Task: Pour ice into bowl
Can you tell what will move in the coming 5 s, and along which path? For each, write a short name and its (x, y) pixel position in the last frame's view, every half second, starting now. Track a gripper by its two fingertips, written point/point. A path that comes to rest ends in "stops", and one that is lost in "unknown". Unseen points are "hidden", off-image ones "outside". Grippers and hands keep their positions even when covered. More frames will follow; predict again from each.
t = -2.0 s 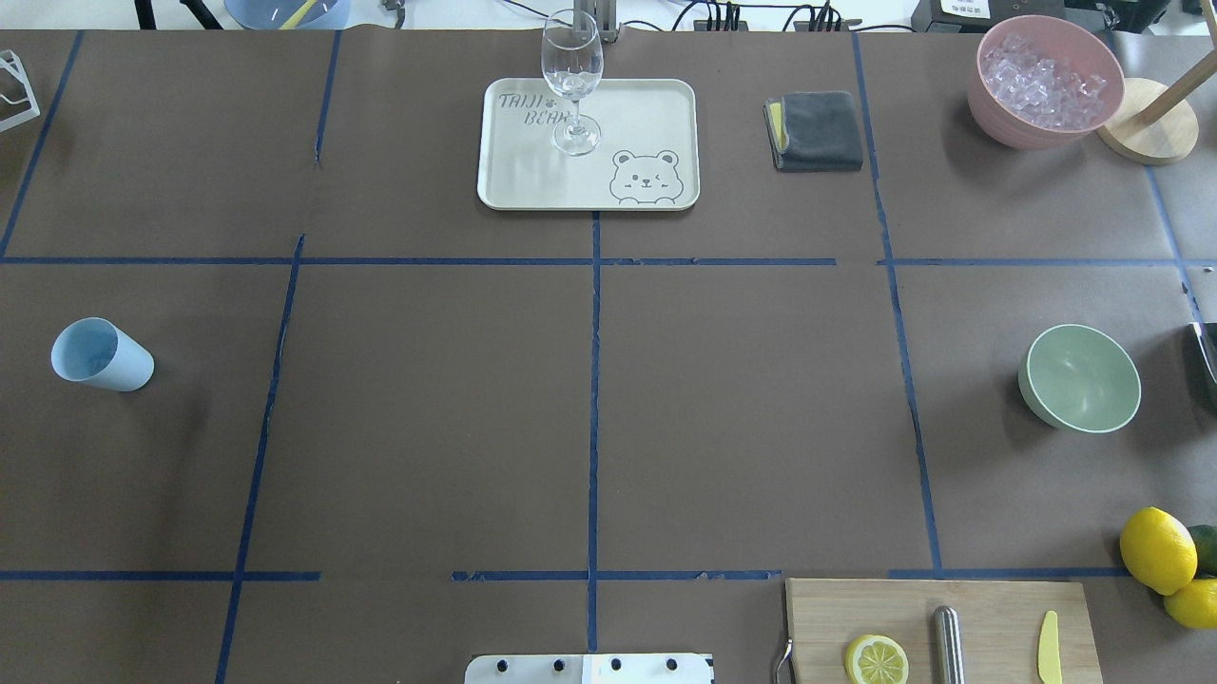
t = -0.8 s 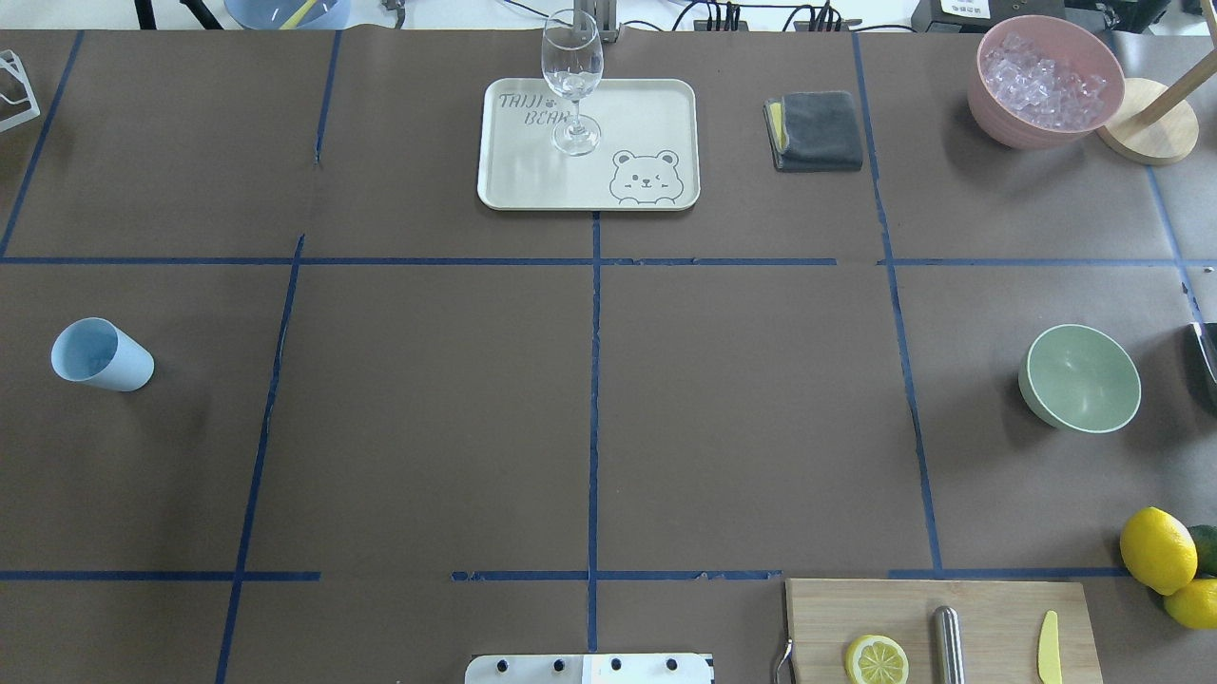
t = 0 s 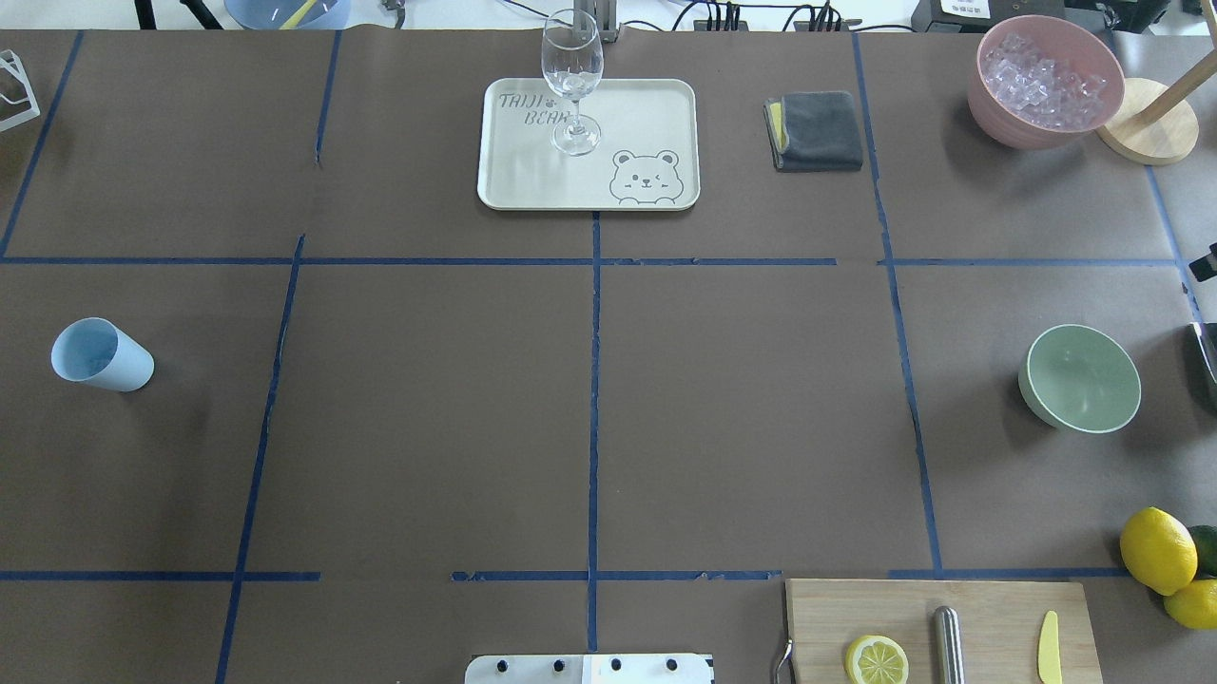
green bowl: (1078, 378) (1078, 378) (1078, 378) (967, 337) (818, 282) (697, 291) (583, 318) (470, 345) (435, 352) stops
robot's right gripper: (1194, 274)/outside (1099, 326)/(1156, 310) (1081, 351)/(1112, 341) (1071, 335)/(1073, 335) (896, 272)/(898, 272) (629, 295)/(632, 295) (495, 340)/(498, 340) (469, 354)/(502, 358) (513, 302)/(588, 308) (782, 209)/(859, 196) (1071, 187)/(1132, 155)

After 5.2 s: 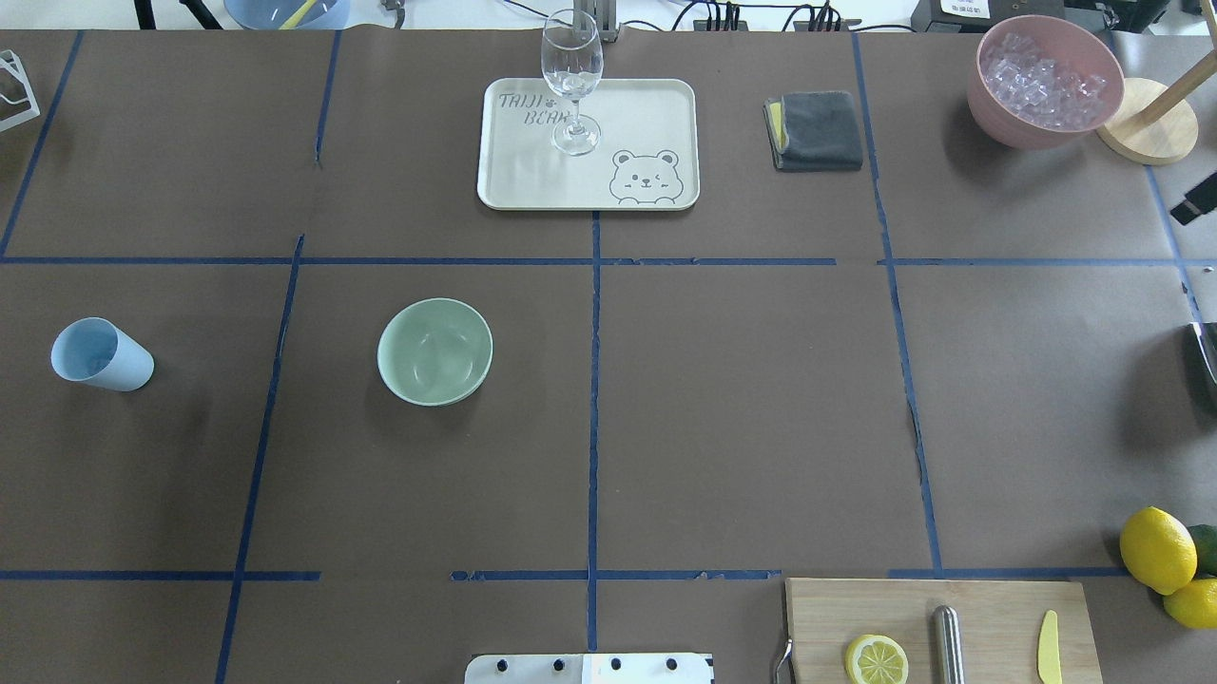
robot's left gripper: outside outside outside outside/(28, 329) outside/(55, 385) (12, 397)/(84, 406) (51, 372)/(121, 378) (69, 362)/(139, 367) (71, 354)/(141, 358) (74, 346)/(144, 348) (81, 345)/(150, 348)
robot's right gripper: (1179, 220)/outside outside stops

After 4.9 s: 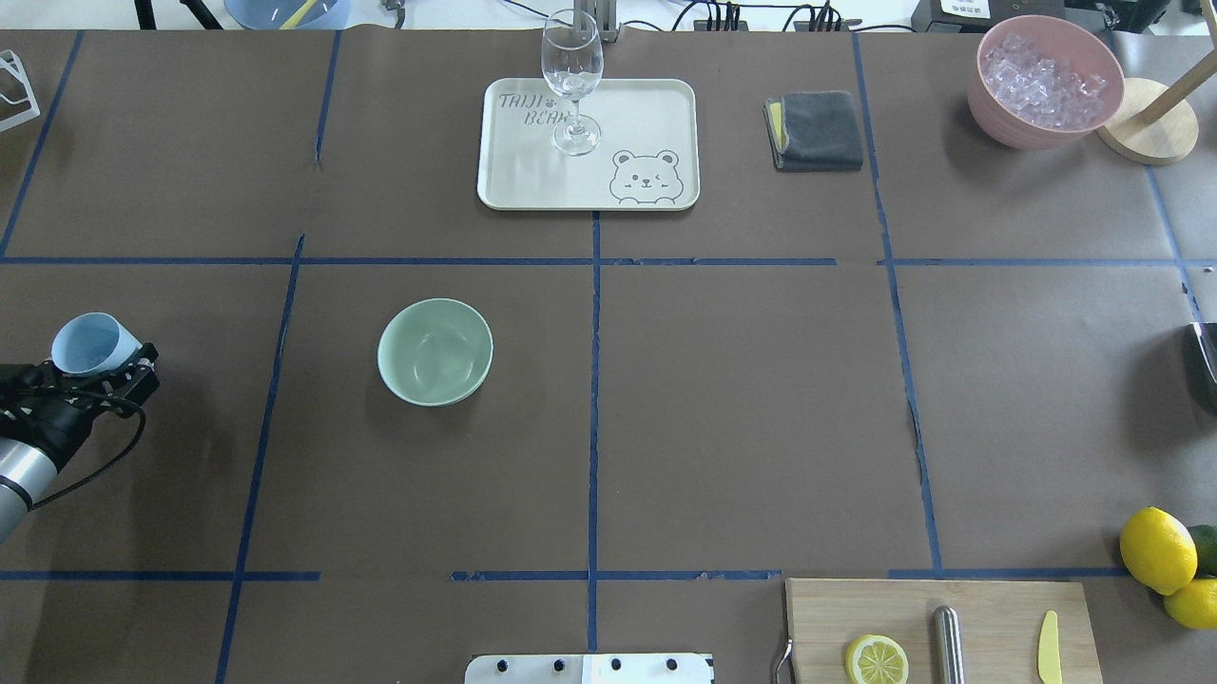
light blue cup: (99, 350) (92, 346) (85, 343) (84, 331) (110, 279) (132, 237) (143, 225) (155, 214) (196, 226) (282, 273) (339, 303)
clear ice cubes: hidden hidden hidden hidden hidden hidden hidden hidden (196, 231) (278, 275) (325, 300)
robot's left gripper: (81, 345)/(151, 348) (85, 346)/(152, 349) (98, 343)/(148, 345) (82, 327)/(133, 338) (122, 278)/(167, 302) (147, 230)/(187, 258) (142, 222)/(183, 253) (128, 192)/(176, 221) (186, 211)/(240, 241) (254, 247)/(299, 284) (328, 277)/(356, 316)

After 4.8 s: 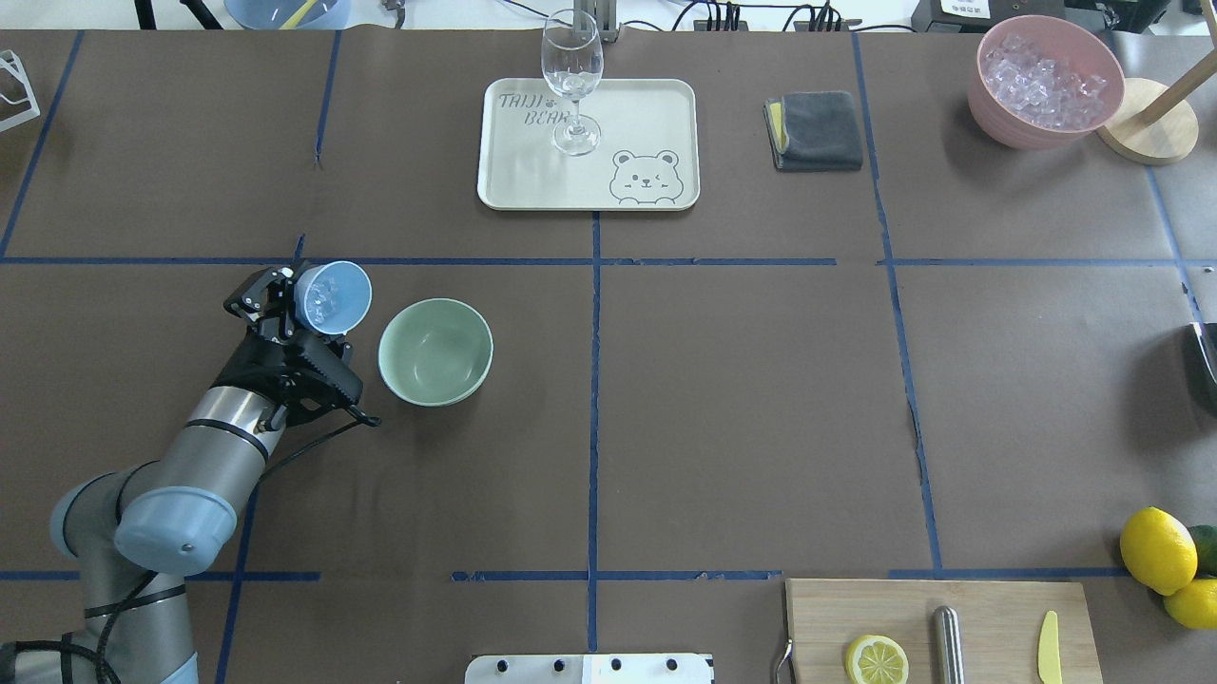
light blue cup: (331, 300) (350, 308) (370, 315) (382, 319) (381, 319) (377, 316) (371, 310) (365, 304) (359, 306) (362, 312) (366, 320)
clear ice cubes: (325, 300) hidden hidden hidden hidden (434, 359) (440, 360) stops
robot's left gripper: (304, 265)/(340, 304) (340, 281)/(357, 319) (370, 279)/(371, 315) (381, 281)/(371, 314) (382, 282)/(368, 313) (381, 279)/(365, 309) (375, 277)/(357, 306) (368, 264)/(356, 295) (346, 258)/(352, 293) (355, 284)/(387, 324) (363, 304)/(407, 336)

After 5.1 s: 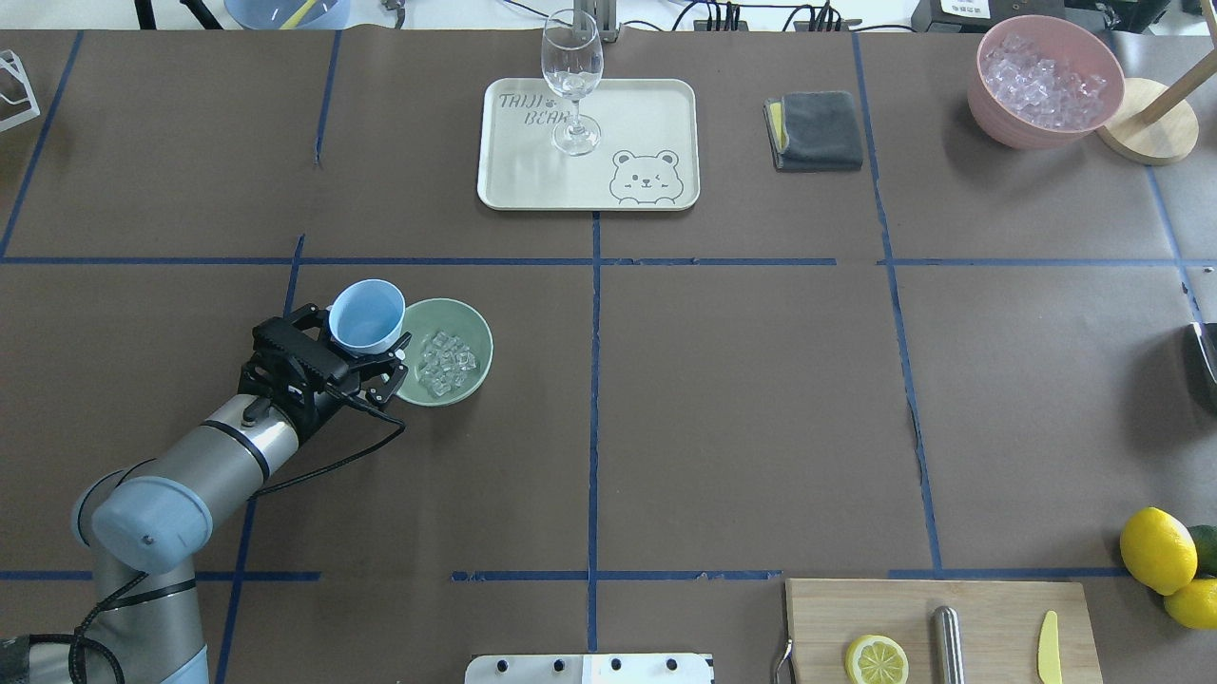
light blue cup: (367, 321) (272, 296) (144, 264) (75, 266) (52, 277) (39, 279) (31, 280) (53, 287) (66, 294) (76, 305) (85, 316)
robot's left gripper: (359, 304)/(404, 335) (282, 296)/(328, 309) (150, 268)/(200, 276) (76, 267)/(129, 275) (57, 278)/(109, 285) (37, 281)/(89, 288) (31, 279)/(83, 283) (62, 288)/(111, 290) (71, 293)/(120, 296) (54, 297)/(122, 303) (56, 300)/(124, 312)

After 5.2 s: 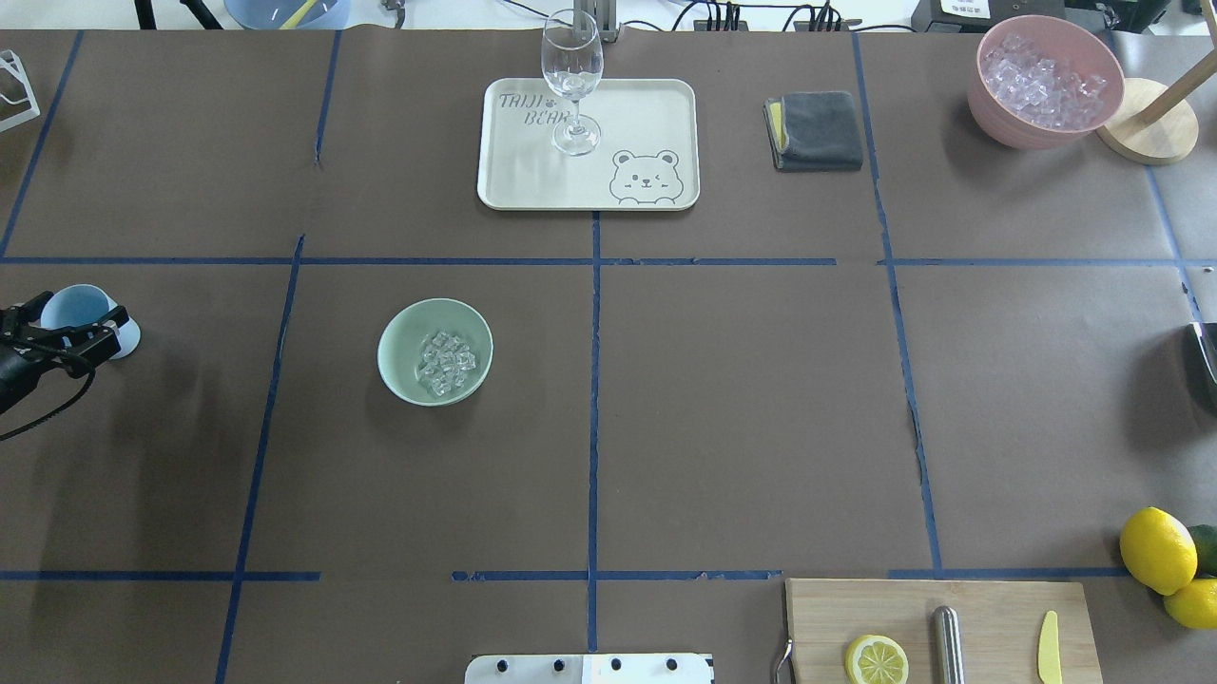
robot's left gripper: (55, 296)/(122, 311) (5, 245)/(77, 267) outside/(32, 239) outside outside outside outside outside outside stops
robot's right gripper: outside outside outside outside outside outside outside outside (986, 259)/(1050, 251) (668, 281)/(742, 280) (457, 292)/(537, 300)

